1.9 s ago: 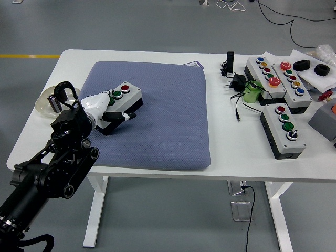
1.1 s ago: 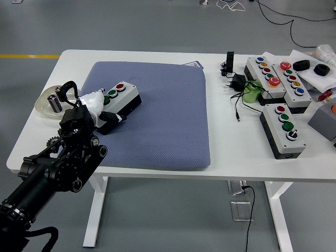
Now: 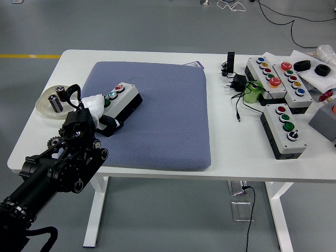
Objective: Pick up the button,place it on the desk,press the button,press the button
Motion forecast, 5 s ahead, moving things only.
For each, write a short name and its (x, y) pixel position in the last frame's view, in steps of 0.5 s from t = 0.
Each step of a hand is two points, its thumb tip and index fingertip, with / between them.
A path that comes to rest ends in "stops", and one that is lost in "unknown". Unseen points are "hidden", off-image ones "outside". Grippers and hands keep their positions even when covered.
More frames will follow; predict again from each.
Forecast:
grey push-button box: (117, 109) (124, 107) (132, 99) (142, 95) (145, 117) (145, 123) (144, 127) stops
white and black robot hand: (123, 124)/(103, 95) (128, 122)/(111, 92) (131, 113)/(122, 82) (135, 112)/(140, 77) (137, 131)/(149, 100) (136, 136)/(149, 105) (136, 140)/(149, 109) (135, 140)/(148, 108) (141, 131)/(152, 91) (135, 125)/(148, 99) (134, 122)/(148, 107)

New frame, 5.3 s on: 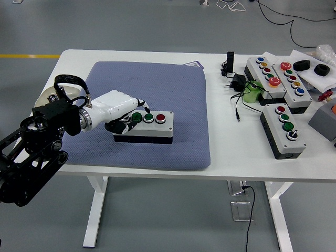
white and black robot hand: (136, 122)/(149, 112) (138, 127)/(149, 116) (141, 127)/(153, 115) (149, 125)/(161, 115) (149, 127)/(160, 116) (133, 108)/(141, 95) (108, 77)/(107, 67) (80, 54)/(77, 56) (54, 47)/(64, 53) (55, 46)/(70, 52) (60, 47)/(77, 53)

